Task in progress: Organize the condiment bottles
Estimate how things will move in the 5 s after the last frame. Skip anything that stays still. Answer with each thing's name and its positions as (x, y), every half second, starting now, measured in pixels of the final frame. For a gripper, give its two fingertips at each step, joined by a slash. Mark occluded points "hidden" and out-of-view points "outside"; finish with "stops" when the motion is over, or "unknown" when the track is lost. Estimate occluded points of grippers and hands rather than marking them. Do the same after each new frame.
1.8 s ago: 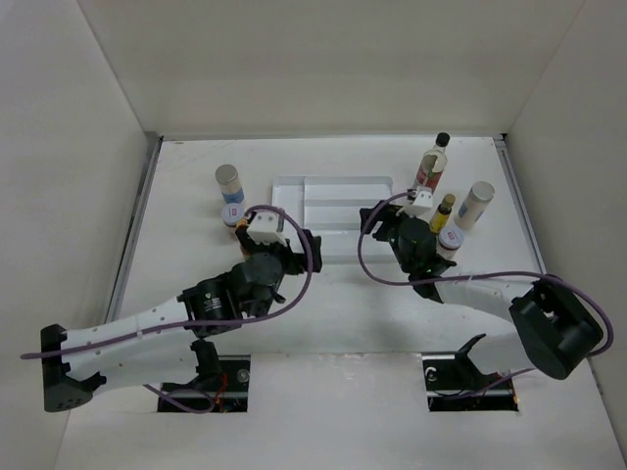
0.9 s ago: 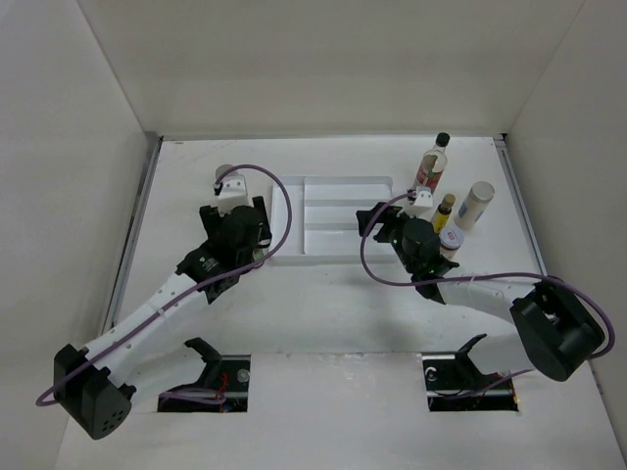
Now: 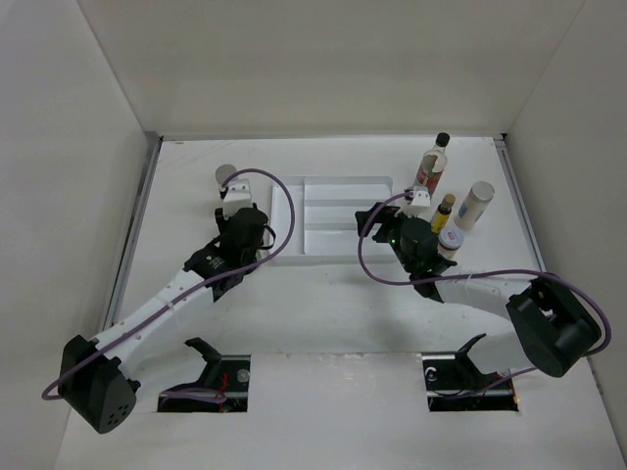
green-labelled sauce bottle with yellow cap: hidden (277, 194) (282, 188) (289, 182) stops
robot's left gripper: (236, 226)/(248, 224) (250, 171)/(263, 169) (280, 162)/(291, 161) (273, 158)/(300, 155) (230, 182)/(265, 171) (217, 227)/(247, 215) (223, 220)/(242, 212) (259, 199)/(281, 194) (279, 207)/(299, 205) (259, 197)/(291, 190) (214, 189)/(244, 175)

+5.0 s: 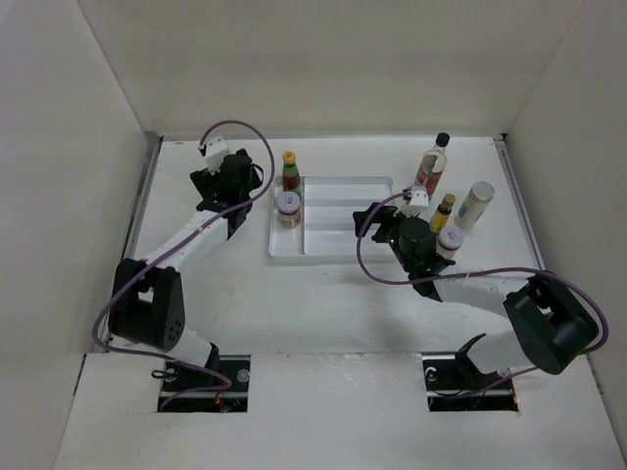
tall clear bottle with black cap: (430, 169) (430, 169) (430, 169) (430, 169) (430, 169) (430, 169) (430, 169) (429, 170) (399, 169) (363, 167) (327, 166)
robot's left gripper: (214, 189)/(244, 175) (210, 180)/(238, 169) (220, 197)/(240, 190) (251, 208)/(273, 204) (271, 220)/(295, 219) (263, 219)/(299, 216) (319, 271)/(349, 283) (340, 276)/(364, 296) stops
robot's right gripper: (355, 212)/(382, 214) (355, 213)/(382, 214) (355, 213)/(382, 214) (355, 212)/(382, 214) (370, 211)/(372, 211) (359, 199)/(384, 200) (434, 134)/(467, 148) (429, 139)/(450, 146) (434, 135)/(446, 138) (349, 114)/(362, 115) (324, 132)/(336, 132)

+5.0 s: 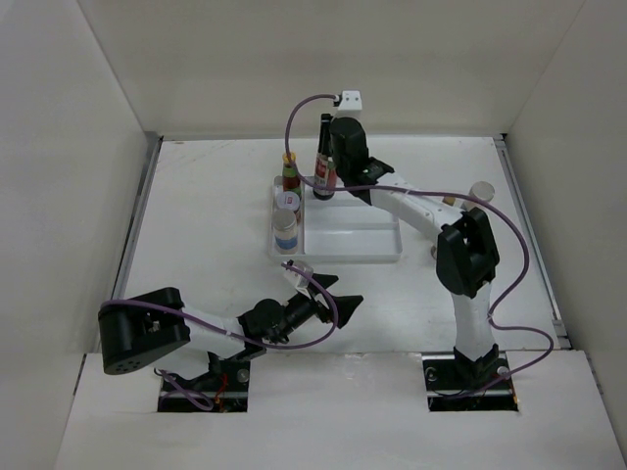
short dark jar with white lid: (448, 244) (448, 244) (448, 244) (448, 244) (448, 244) (448, 244) hidden hidden hidden hidden (331, 207)
robot's left gripper: (338, 276)/(362, 296) (338, 277)/(362, 296) (313, 263)/(340, 277) (223, 255)/(250, 238) (220, 261)/(249, 243) (225, 262)/(255, 245) (229, 262)/(259, 246) stops
robot's right gripper: (324, 132)/(336, 132) (331, 131)/(344, 130) (333, 140)/(345, 140) (324, 148)/(351, 151) (358, 161)/(392, 167) (444, 227)/(473, 247) (440, 234)/(461, 246) (399, 207)/(423, 215) (317, 189)/(340, 189) (319, 202)/(342, 202) (338, 186)/(370, 188)

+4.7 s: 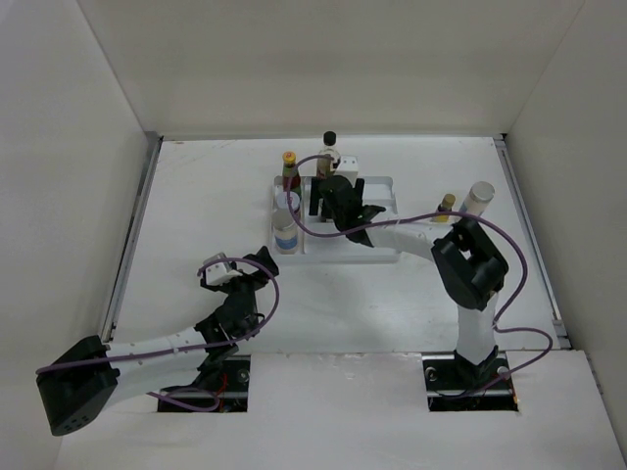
small yellow bottle: (442, 214) hidden hidden hidden (333, 225) (328, 231) stops
white shaker with silver lid: (474, 206) (474, 206) (474, 206) (474, 206) (474, 206) (474, 206) hidden hidden (404, 178) hidden (382, 201)
robot's right gripper: (316, 200)/(344, 200) (404, 174)/(436, 186) (441, 194)/(465, 204) (423, 191)/(435, 194) (331, 210)/(342, 208) (314, 217)/(345, 214) (470, 167)/(500, 188) (472, 192)/(491, 201) (402, 166)/(425, 169) (372, 193)/(394, 195) (374, 193)/(405, 198)

